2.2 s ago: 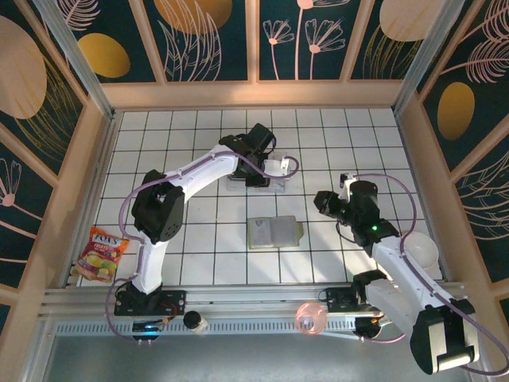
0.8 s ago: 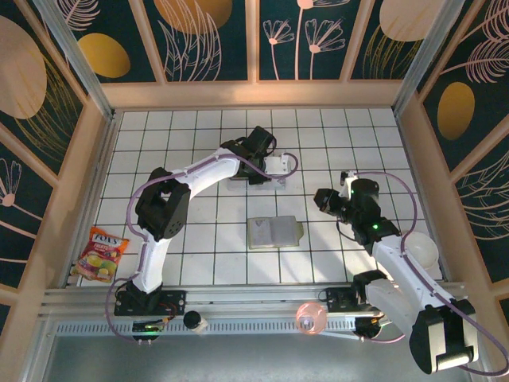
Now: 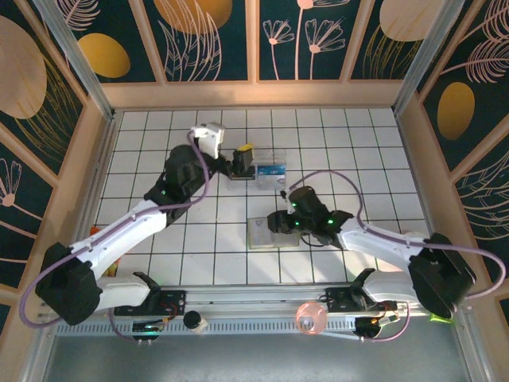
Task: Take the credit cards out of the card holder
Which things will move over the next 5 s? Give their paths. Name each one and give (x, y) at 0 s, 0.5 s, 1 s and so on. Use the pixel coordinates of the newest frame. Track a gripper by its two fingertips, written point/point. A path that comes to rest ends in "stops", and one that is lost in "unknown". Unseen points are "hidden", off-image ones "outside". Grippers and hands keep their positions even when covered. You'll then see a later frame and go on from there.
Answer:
beige card holder: (274, 232) (274, 232) (274, 232) (272, 232) (268, 230) stops
robot's left gripper: (220, 132)/(247, 141) (191, 186)/(213, 182) (206, 200)/(223, 196) (228, 217)/(236, 216) (242, 224)/(246, 224) (260, 224)/(264, 225) (275, 233)/(278, 234) (245, 218)/(249, 218) (239, 224)/(242, 224) stops
robot's right gripper: (269, 218)/(280, 215) (250, 230)/(262, 224) (255, 231)/(260, 228) (256, 223)/(256, 223) (251, 223)/(257, 220) (269, 211)/(278, 210) (280, 212)/(289, 211) (265, 220)/(271, 219) (262, 228)/(266, 227) (258, 222)/(264, 221) (251, 222)/(258, 222)

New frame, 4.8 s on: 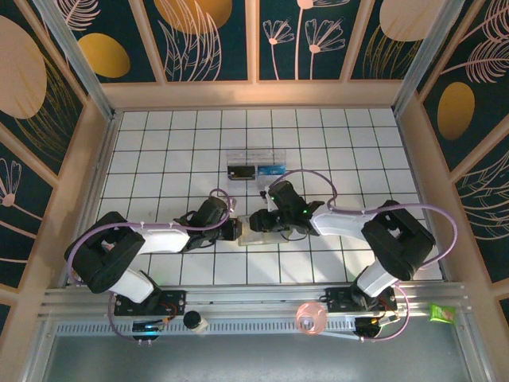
robot's right gripper: (250, 221)/(257, 221) (252, 221)/(258, 221) (251, 222)/(258, 222) (252, 218)/(259, 218) (249, 221)/(256, 220) (250, 223)/(257, 222) (247, 227)/(255, 226) (251, 226)/(259, 225) (254, 217)/(261, 216) (259, 217)/(265, 216) (259, 219)/(265, 219)

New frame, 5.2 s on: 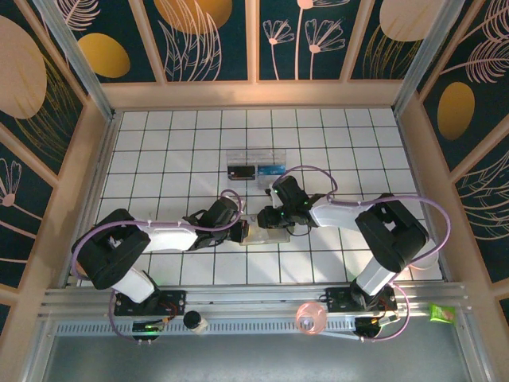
white credit card: (254, 228) (261, 221) (267, 214) (265, 205) (261, 193) (269, 176) (276, 159) (281, 147) (277, 157) (275, 166) (274, 170)
robot's left gripper: (247, 227)/(247, 227) (247, 227)/(247, 227) (241, 224)/(244, 224) (246, 202)/(252, 203) (249, 197)/(252, 199) (253, 196)/(253, 196) (269, 170)/(269, 170) (274, 156)/(274, 156) (270, 163)/(270, 163) (265, 176)/(265, 176) (267, 174)/(267, 174)
robot's right gripper: (259, 220)/(264, 219) (263, 220)/(264, 220) (275, 214)/(275, 214) (270, 195)/(270, 195) (267, 189)/(267, 189) (268, 189)/(268, 188) (302, 187)/(305, 187) (318, 189)/(321, 189) (326, 188)/(329, 189) stops

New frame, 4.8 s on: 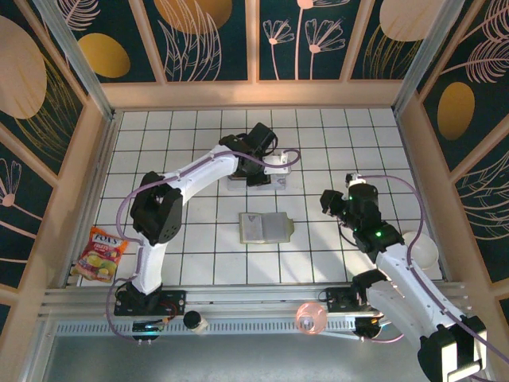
white credit card: (275, 168) (273, 172) (272, 178) stops
robot's left gripper: (266, 175)/(266, 175) (269, 173)/(269, 174) (267, 176)/(267, 177) (266, 171)/(267, 178) (264, 139)/(271, 150) (230, 157)/(251, 162) (206, 194)/(224, 191) (207, 197)/(221, 195) (216, 205)/(225, 204) (231, 217)/(241, 217) (235, 219)/(240, 218)
robot's right gripper: (325, 191)/(328, 192) (324, 190)/(327, 191) (324, 190)/(326, 191) (323, 190)/(326, 191) (299, 197)/(309, 199) (260, 216)/(271, 212) (244, 222)/(253, 218) (245, 229)/(252, 225) (250, 225)/(250, 225) stops

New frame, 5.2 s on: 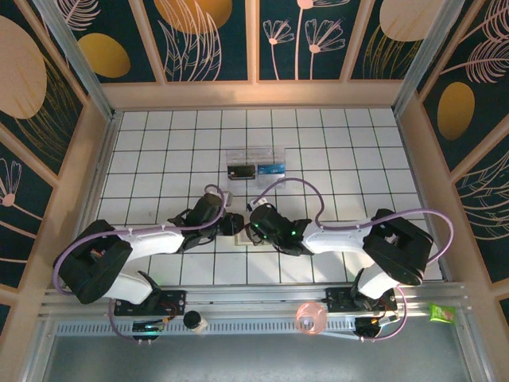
robot's left gripper: (236, 219)/(243, 219) (246, 217)/(253, 217) (246, 220)/(258, 221) (244, 224)/(260, 226) (245, 228)/(262, 233) (244, 228)/(260, 233) (233, 220)/(249, 222) (229, 219)/(238, 219) (226, 223)/(231, 223) stops
robot's right gripper: (248, 224)/(252, 222) (261, 216)/(271, 213) (261, 218)/(273, 215) (265, 220)/(278, 218) (274, 215)/(286, 214) (270, 223)/(280, 223) (276, 222)/(284, 222) (255, 222)/(258, 221) (261, 225)/(263, 225) (244, 221)/(249, 220) (249, 224)/(253, 224)

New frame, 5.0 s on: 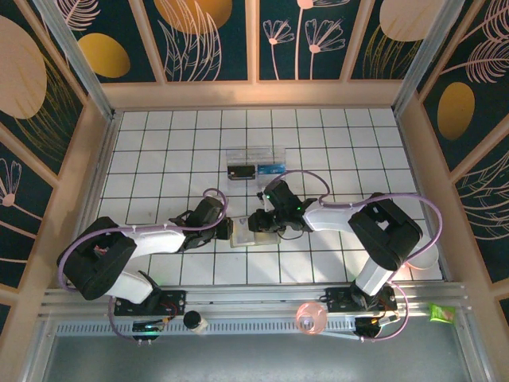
white credit card: (245, 230) (246, 230) (248, 229) (251, 229) (262, 225) (267, 214) (259, 208) (255, 208) (251, 208) (264, 189) (278, 150)
robot's left gripper: (228, 223)/(230, 223) (230, 223)/(230, 223) (231, 223)/(231, 223) (231, 222)/(231, 222) (231, 222)/(231, 222) (228, 203)/(239, 204) (240, 201)/(244, 203) (245, 202)/(246, 203) (246, 203)/(246, 203) (263, 184)/(263, 184) (275, 157)/(276, 157)
robot's right gripper: (249, 224)/(253, 224) (250, 225)/(254, 225) (251, 225)/(252, 225) (258, 224)/(258, 224) (267, 219)/(267, 219) (273, 209)/(273, 209) (267, 204)/(267, 204) (262, 202)/(262, 201) (262, 202)/(263, 202) (297, 193)/(302, 193) (310, 196)/(316, 197)

